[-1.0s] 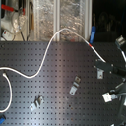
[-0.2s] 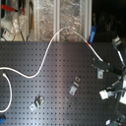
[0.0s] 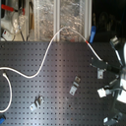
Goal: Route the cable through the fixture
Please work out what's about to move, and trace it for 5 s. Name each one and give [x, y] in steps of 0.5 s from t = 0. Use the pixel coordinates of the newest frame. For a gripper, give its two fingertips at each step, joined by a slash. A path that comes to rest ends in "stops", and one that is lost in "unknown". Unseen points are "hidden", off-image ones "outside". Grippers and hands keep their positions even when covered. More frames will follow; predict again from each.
robot's right gripper: [112, 72]/[112, 71] [108, 71]/[108, 70] [107, 71]/[107, 70] [102, 70]/[102, 69] [96, 68]/[96, 67] [94, 69]/[94, 68] [94, 69]/[94, 68] [94, 71]/[94, 70] [95, 69]/[95, 67] [95, 69]/[95, 68] [94, 70]/[94, 69]

